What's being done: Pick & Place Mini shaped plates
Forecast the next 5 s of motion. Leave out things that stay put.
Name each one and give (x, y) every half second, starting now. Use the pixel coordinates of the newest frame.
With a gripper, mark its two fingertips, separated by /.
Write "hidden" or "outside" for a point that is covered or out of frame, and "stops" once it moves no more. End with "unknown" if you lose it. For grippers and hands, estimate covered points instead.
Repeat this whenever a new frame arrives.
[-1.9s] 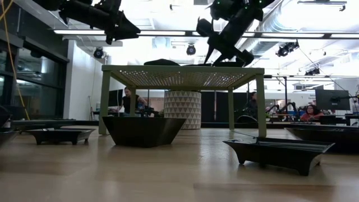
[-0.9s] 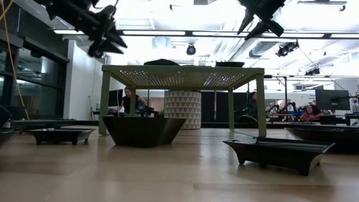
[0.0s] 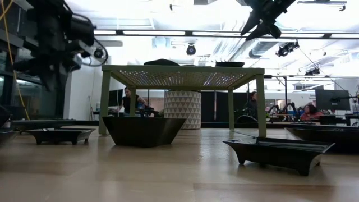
small black rectangular plate: (35, 127) (35, 127) (35, 127) (35, 127) (35, 127) (34, 127) (34, 127) (34, 123) (44, 107) (84, 71) (138, 27)
robot's left gripper: (52, 90)/(62, 87) (38, 106)/(49, 103) (34, 113)/(44, 112) (35, 120)/(45, 120) (25, 126)/(35, 126) (30, 127)/(41, 126) (32, 127)/(38, 126) (33, 124)/(34, 124) (40, 101)/(40, 101) (77, 64)/(77, 64) (131, 27)/(131, 27)
robot's right gripper: (241, 36)/(246, 40) (240, 34)/(245, 39) (239, 32)/(243, 38) (238, 32)/(242, 37) (238, 31)/(242, 36) (238, 31)/(241, 36) (237, 30)/(241, 35) (238, 29)/(241, 35) (238, 29)/(241, 35) (237, 27)/(240, 33) (224, 19)/(225, 26)

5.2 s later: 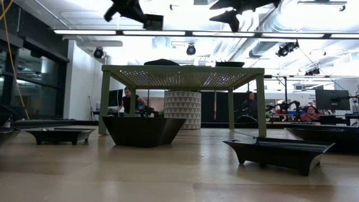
small black rectangular plate: (153, 22) (171, 21) (173, 17) (173, 17) (173, 18) (173, 18) (173, 17) (174, 18) (174, 19) (174, 20) (177, 25)
robot's left gripper: (146, 23)/(146, 23) (162, 21)/(162, 21) (164, 17)/(164, 17) (164, 17)/(164, 17) (164, 18)/(164, 18) (164, 18)/(164, 18) (165, 17)/(165, 17) (165, 18)/(166, 18) (166, 18)/(168, 17) (164, 17)/(167, 16) (162, 18)/(166, 17)
robot's right gripper: (209, 11)/(210, 19) (189, 18)/(193, 22) (180, 20)/(184, 23) (180, 18)/(183, 20) (180, 16)/(182, 18) (181, 17)/(181, 17) (180, 15)/(180, 15) (180, 15)/(180, 15) (180, 16)/(180, 16) (181, 18)/(181, 18) (182, 19)/(182, 19)

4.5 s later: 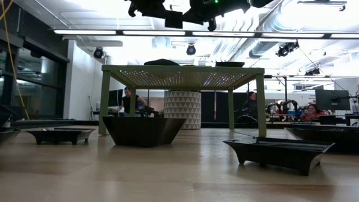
small black rectangular plate: (174, 20) (177, 25) (186, 29) (215, 26) (230, 21) (235, 25) (229, 39) (229, 47) (229, 55) (229, 59) (229, 61)
robot's left gripper: (164, 17)/(167, 16) (162, 18)/(166, 17) (144, 14)/(152, 13) (135, 24)/(142, 23) (129, 24)/(135, 21) (129, 33)/(134, 29) stops
robot's right gripper: (181, 18)/(181, 18) (182, 19)/(182, 19) (191, 26)/(191, 26) (226, 24)/(226, 24) (249, 18)/(249, 18) (246, 25)/(246, 25) (239, 42)/(239, 42) (238, 52)/(238, 52) (239, 57)/(239, 57) stops

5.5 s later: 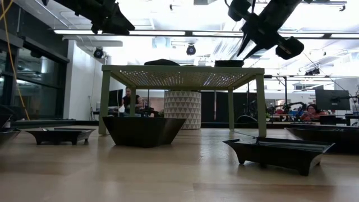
robot's left gripper: (129, 32)/(134, 28) (129, 32)/(134, 28) (128, 35)/(133, 29) (126, 32)/(131, 24) (127, 33)/(131, 23) (129, 30)/(132, 18) (125, 35)/(126, 23) stops
robot's right gripper: (238, 57)/(242, 60) (243, 50)/(248, 54) (278, 48)/(283, 52) (323, 50)/(328, 54) outside outside outside outside outside (356, 136)/outside (358, 138)/outside

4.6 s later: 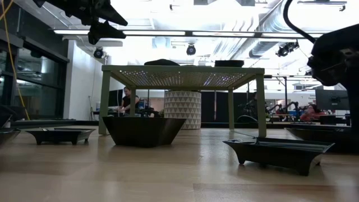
black oval plate: (331, 139) (331, 138) (307, 83) (274, 38) (236, 29) (198, 19) (176, 16) (165, 18) (159, 19) stops
robot's left gripper: (125, 36)/(126, 24) (125, 36)/(126, 24) (125, 35)/(128, 23) (128, 31)/(130, 17) (133, 16)/(135, 1) (131, 22)/(135, 10) (140, 16)/(143, 4) (144, 21)/(149, 12) (142, 28)/(149, 20) (143, 29)/(148, 23) (144, 28)/(147, 24)
robot's right gripper: (358, 136)/outside outside (340, 113)/(340, 113) (266, 25)/(266, 25) (228, 16)/(228, 16) (207, 20)/(207, 20) (192, 16)/(192, 16) (172, 16)/(172, 16) (172, 19)/(172, 19) stops

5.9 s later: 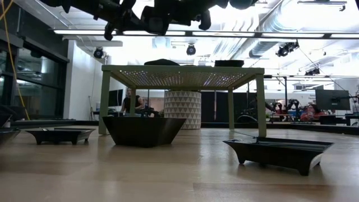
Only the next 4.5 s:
black oval plate: (155, 20) (151, 22) (148, 24) (146, 24) (152, 30) (154, 45) (154, 52) (158, 52) (158, 56) (159, 59)
robot's left gripper: (145, 26)/(145, 26) (145, 28)/(145, 27) (144, 26)/(144, 26) (134, 32)/(134, 32) (139, 34)/(139, 34) (141, 50)/(141, 50) (137, 58)/(137, 58) (143, 55)/(143, 55) (144, 58)/(144, 58) (144, 62)/(144, 62)
robot's right gripper: (168, 21)/(168, 21) (158, 16)/(164, 19) outside/(176, 4) outside outside/(233, 1) (238, 12)/(243, 20) (247, 19)/(252, 28) stops

